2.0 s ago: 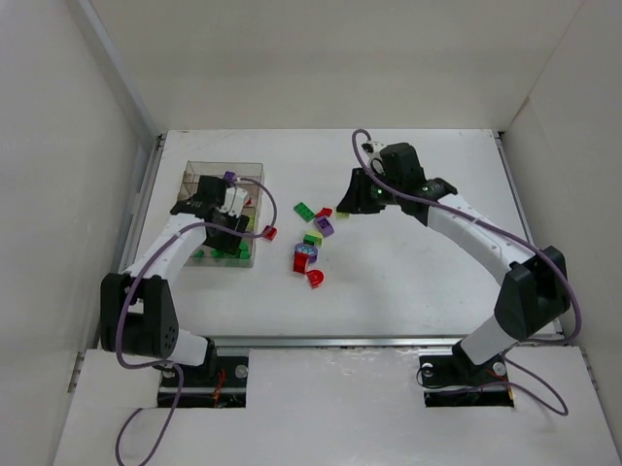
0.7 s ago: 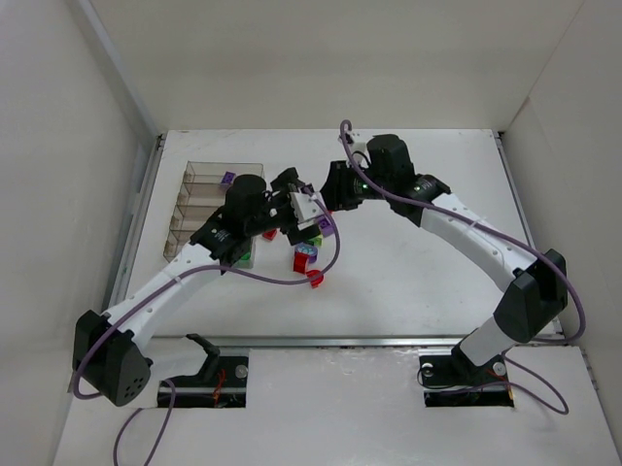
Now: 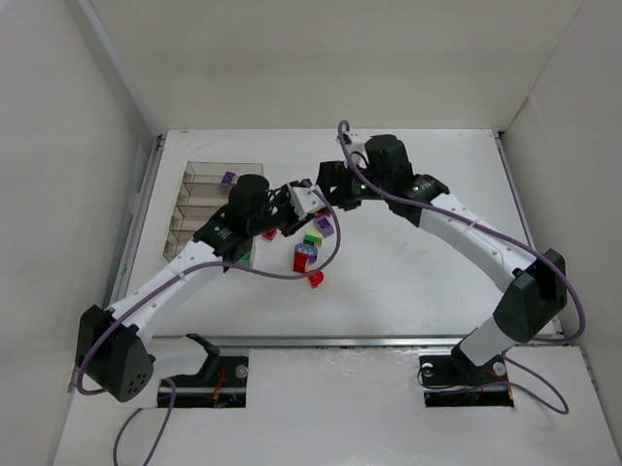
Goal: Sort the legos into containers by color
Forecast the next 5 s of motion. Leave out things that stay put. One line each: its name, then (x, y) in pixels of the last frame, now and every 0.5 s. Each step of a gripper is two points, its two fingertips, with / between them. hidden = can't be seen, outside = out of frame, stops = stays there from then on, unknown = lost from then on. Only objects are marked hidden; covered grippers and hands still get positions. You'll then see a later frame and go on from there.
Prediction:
purple brick: (324, 226) (324, 226) (324, 226) (324, 226) (323, 227) (315, 220) (292, 191) (293, 199) hidden hidden hidden
robot's left gripper: (307, 202)/(313, 213) (224, 218)/(234, 218) (206, 212)/(238, 213) (227, 192)/(258, 205) (230, 202)/(260, 215) (248, 205)/(273, 227) (279, 191)/(294, 229) (281, 183)/(298, 221) (290, 196)/(300, 220) (283, 198)/(297, 217) (235, 172)/(255, 177)
robot's right gripper: (301, 206)/(323, 201) (322, 195)/(350, 199) (323, 204)/(351, 205) (316, 220)/(342, 217) (314, 231)/(327, 227) (312, 230)/(322, 228) (290, 205)/(296, 200) (290, 213)/(296, 209) (289, 214)/(295, 210) (304, 200)/(327, 199) (338, 177)/(366, 181)

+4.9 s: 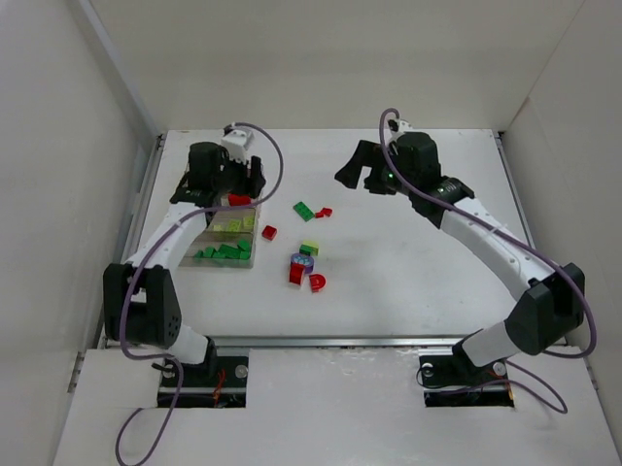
flat green brick: (304, 211) (304, 211) (304, 211) (304, 211) (304, 211) (304, 211) hidden hidden (305, 194) (297, 210) (293, 216)
robot's left gripper: (245, 174)/(264, 181) (223, 174)/(243, 178) (219, 165)/(238, 169) (219, 171)/(244, 176) (211, 155)/(239, 162) (209, 177)/(237, 184) (213, 176)/(240, 183) (243, 189)/(260, 209) (266, 163)/(270, 195) (295, 183)/(286, 208) (298, 200)/(292, 212)
robot's right gripper: (337, 175)/(364, 179) (334, 168)/(362, 173) (330, 180)/(358, 184) (332, 179)/(361, 183) (308, 179)/(337, 176) (290, 222)/(314, 208) (299, 219)/(306, 214) (305, 206)/(314, 201) (310, 205)/(317, 199) (303, 221)/(310, 216) (297, 228)/(303, 223)

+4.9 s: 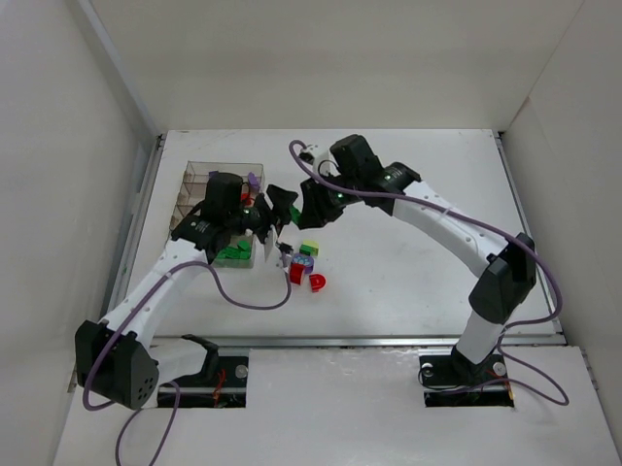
flat green brick: (294, 215) (284, 221) (251, 226) (231, 229) (220, 247) (220, 247) (220, 247) (220, 247) hidden hidden hidden
robot's left gripper: (298, 196)/(290, 213) (290, 211)/(288, 216) (254, 234)/(255, 239) (218, 237)/(222, 240) (205, 229)/(217, 250) (217, 193)/(232, 219) (236, 199)/(251, 221) (276, 202)/(271, 235) (279, 223)/(264, 247) (275, 229)/(272, 237) (270, 186)/(275, 194)
robot's right gripper: (299, 225)/(306, 220) (295, 228)/(305, 221) (325, 205)/(357, 197) (336, 212)/(370, 206) (331, 215)/(364, 208) (324, 240)/(344, 225) (311, 201)/(330, 194) (335, 206)/(359, 204) (336, 212)/(360, 209) (335, 203)/(359, 199) (337, 204)/(361, 200)

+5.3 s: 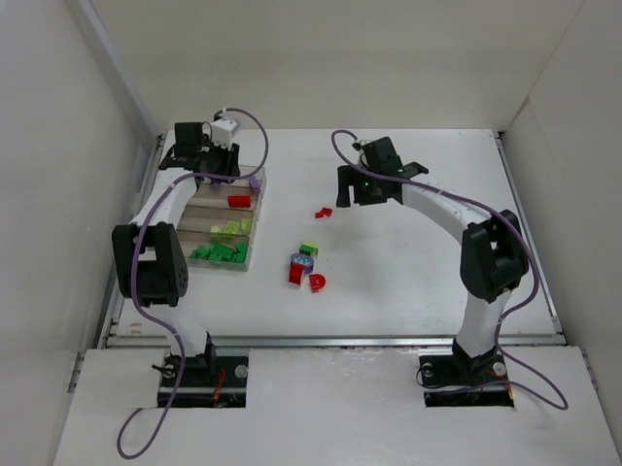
tiny red piece: (319, 215) (319, 215) (319, 215) (319, 215) hidden hidden hidden hidden hidden (244, 203) hidden
robot's left gripper: (231, 169)/(240, 173) (219, 185)/(233, 189) (223, 163)/(249, 183) (299, 141)/(309, 170) (316, 196)/(323, 216) (317, 207)/(321, 215) (310, 208)/(311, 210) (238, 176)/(241, 177) (221, 187)/(245, 197) (306, 165)/(323, 191) (328, 195)/(348, 215)
robot's right gripper: (338, 205)/(362, 202) (338, 205)/(363, 203) (341, 203)/(367, 202) (367, 186)/(399, 188) (369, 189)/(401, 191) (369, 194)/(400, 196) (369, 197)/(400, 197) (362, 198)/(392, 198) (360, 193)/(390, 193) (377, 176)/(408, 182) (408, 166)/(441, 176)

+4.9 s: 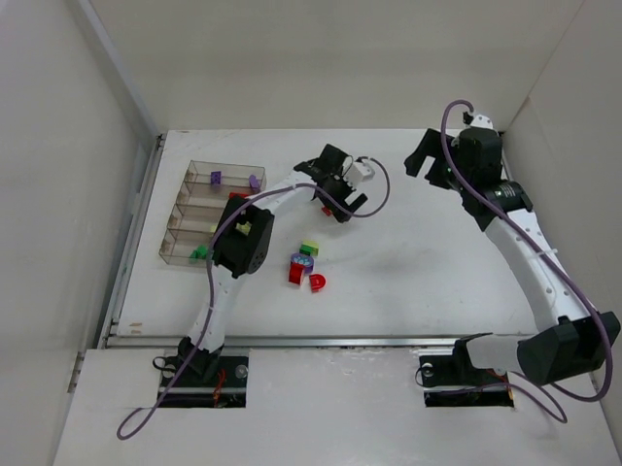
small red sloped piece: (327, 211) hidden hidden hidden hidden hidden hidden hidden hidden (213, 199) (213, 199)
robot's left gripper: (331, 197)/(349, 219) (322, 208)/(338, 219) (322, 210)/(334, 218) (325, 211)/(332, 216) (324, 211)/(331, 217) (325, 203)/(332, 209) (291, 172)/(299, 176) (211, 182)/(220, 184) (192, 182)/(216, 187) (193, 171)/(219, 178) (175, 151)/(209, 163)
robot's right gripper: (408, 160)/(440, 171) (408, 184)/(440, 193) (408, 183)/(441, 192) (403, 185)/(435, 194) (404, 186)/(436, 195) (414, 186)/(447, 196) (412, 184)/(444, 196) (403, 177)/(434, 189) (362, 163)/(394, 169) (369, 176)/(401, 181) (384, 198)/(417, 200)

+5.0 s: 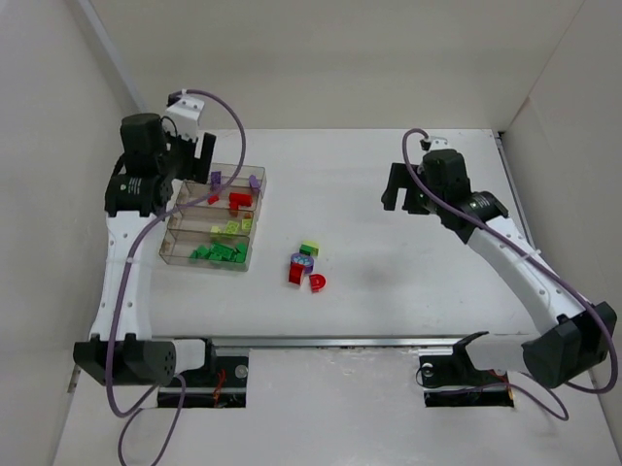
purple, green and lime brick stack: (305, 256) (305, 256) (308, 257) (313, 258) (316, 259) (322, 238) (332, 188) (346, 159) (353, 153) (360, 147) (357, 148)
red rounded brick: (296, 274) (296, 274) hidden (296, 270) hidden (305, 250) hidden (330, 186) (319, 205) (308, 225) (262, 216)
robot's left gripper: (172, 148)/(207, 160) (250, 224)/(268, 245) (288, 255)/(307, 282) (292, 259)/(303, 271) (292, 267)/(299, 274) (295, 248)/(302, 257) (306, 194)/(315, 203) (323, 182)/(332, 190) (325, 182)/(334, 190) (303, 218)/(310, 227) (254, 203)/(263, 207)
robot's right gripper: (384, 197)/(418, 199) (362, 213)/(395, 214) (340, 228)/(371, 227) (344, 225)/(375, 226) (342, 224)/(374, 225) (344, 212)/(373, 208) (365, 157)/(388, 159) (340, 165)/(361, 170) (331, 167)/(342, 169) (345, 153)/(357, 157) (342, 161)/(355, 167)

